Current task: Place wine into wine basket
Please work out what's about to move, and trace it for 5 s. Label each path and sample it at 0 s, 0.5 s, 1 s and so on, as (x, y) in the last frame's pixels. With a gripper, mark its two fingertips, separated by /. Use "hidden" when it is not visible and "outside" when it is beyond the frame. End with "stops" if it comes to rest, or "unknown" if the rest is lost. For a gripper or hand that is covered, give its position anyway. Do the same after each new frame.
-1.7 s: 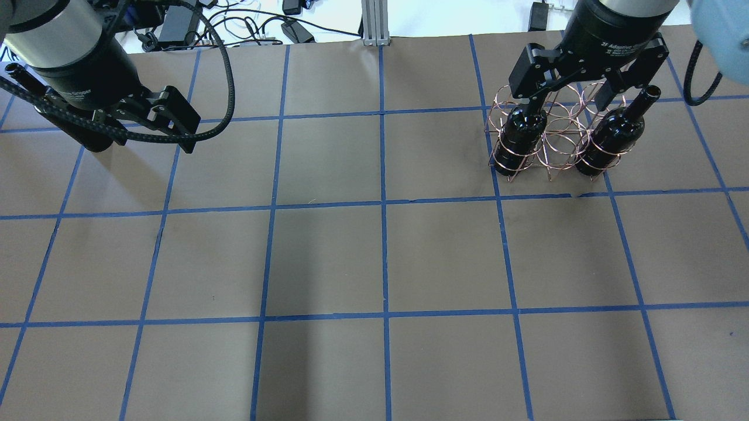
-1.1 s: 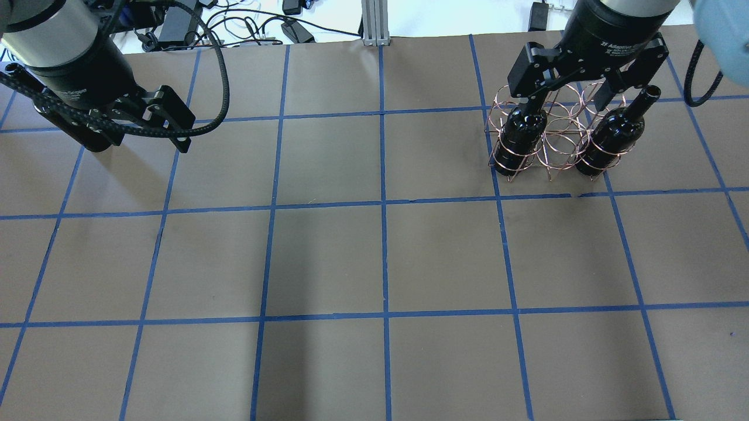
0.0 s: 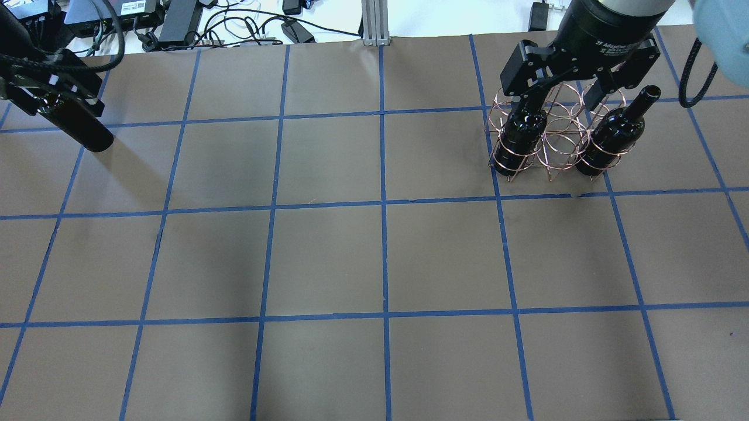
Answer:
robot's left gripper: (37, 111)/(98, 112) outside/(19, 89) outside/(7, 89) outside/(21, 87) outside/(34, 83) (1, 80)/(41, 80) (3, 78)/(43, 78) (10, 82)/(46, 82) (20, 84)/(45, 84) (26, 84)/(40, 85) (26, 81)/(40, 82)

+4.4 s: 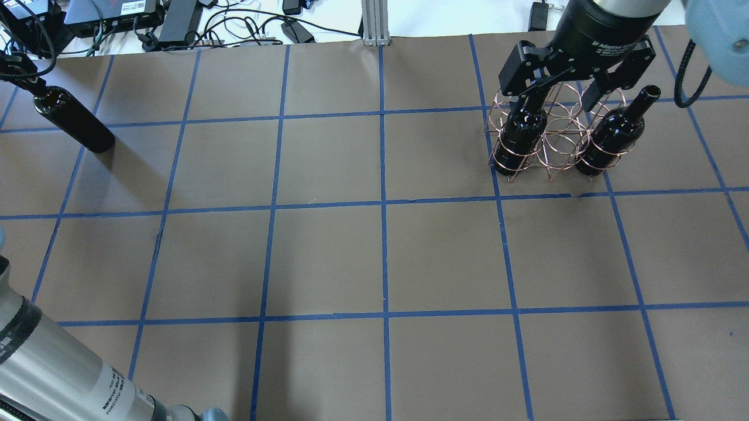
dark wine bottle: (70, 117) (69, 117) (114, 124) (165, 132) (218, 142) (276, 161) (300, 171) (305, 184) (313, 188) (317, 192) (318, 193)
robot's left gripper: (26, 84)/(40, 84) (25, 84)/(39, 84) (57, 74)/(73, 74) (114, 80)/(131, 78) (182, 103)/(199, 100) (249, 125)/(267, 121) (280, 137)/(298, 135) (286, 154)/(303, 152) (294, 159)/(311, 157) (298, 160)/(315, 159) (297, 162)/(318, 160)

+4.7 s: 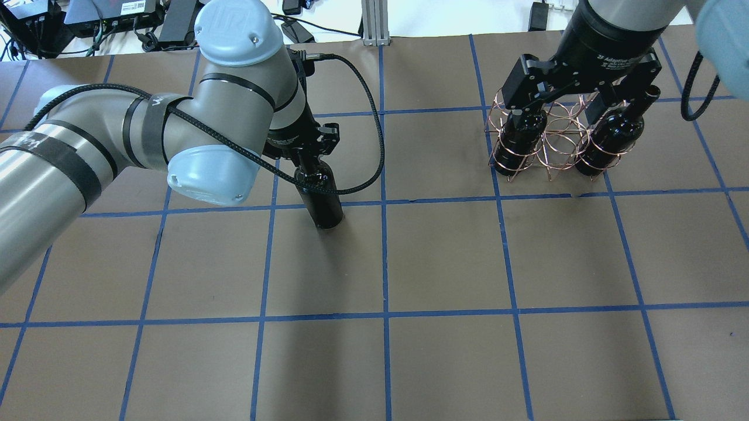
robot's left gripper: (298, 161)/(315, 159) (291, 162)/(328, 158) (280, 156)/(333, 152) (218, 120)/(275, 118) (157, 121)/(217, 119) (127, 125)/(190, 122) (128, 132)/(191, 129) (133, 142)/(195, 139) (132, 143)/(194, 140) (125, 143)/(188, 141) (116, 143)/(180, 143)
robot's right gripper: (518, 122)/(586, 119) (519, 122)/(587, 119) (519, 123)/(587, 120) (519, 123)/(586, 120) (516, 119)/(583, 115) (454, 112)/(519, 111) (366, 130)/(428, 136) (324, 144)/(383, 150) (285, 156)/(339, 161) (285, 161)/(335, 164) (297, 171)/(329, 171)

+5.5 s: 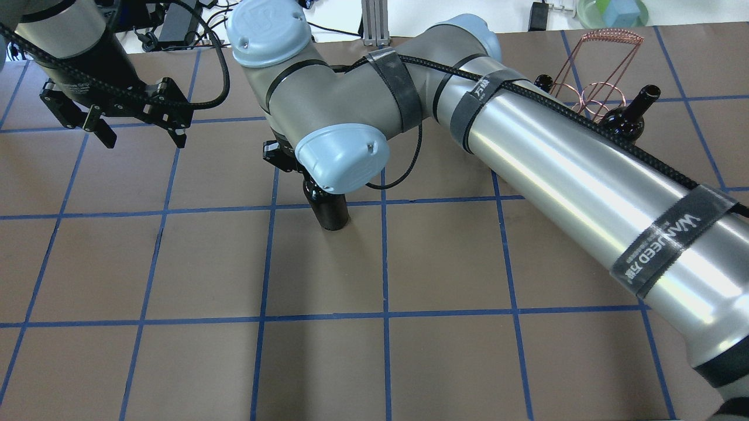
dark wine bottle: (324, 193) (354, 174) (446, 149) (562, 136) (592, 112) (589, 97) (586, 95) (582, 103) (580, 110) (575, 122) (570, 134)
robot's left gripper: (116, 144)/(180, 143) (129, 144)/(192, 141) (143, 149)/(206, 142) (153, 154)/(217, 149) stops
robot's right gripper: (311, 174)/(329, 173) (337, 153)/(356, 153) (439, 116)/(459, 114) (572, 94)/(593, 89) (616, 70)/(637, 66) (606, 55)/(626, 51) (603, 56)/(622, 51) (600, 66)/(617, 61) (597, 74)/(614, 69) (586, 95)/(602, 90) (575, 106)/(607, 96)

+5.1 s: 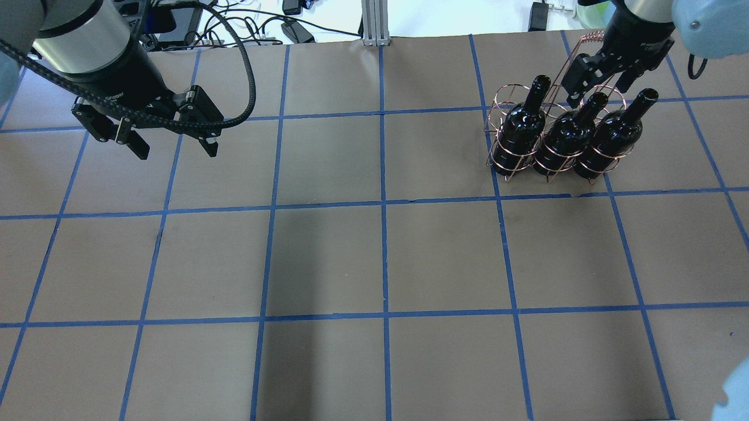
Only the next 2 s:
robot's right gripper: (574, 102)/(619, 89) (601, 91)/(663, 77) (559, 107)/(634, 102) (516, 94)/(583, 89) (514, 93)/(581, 87)

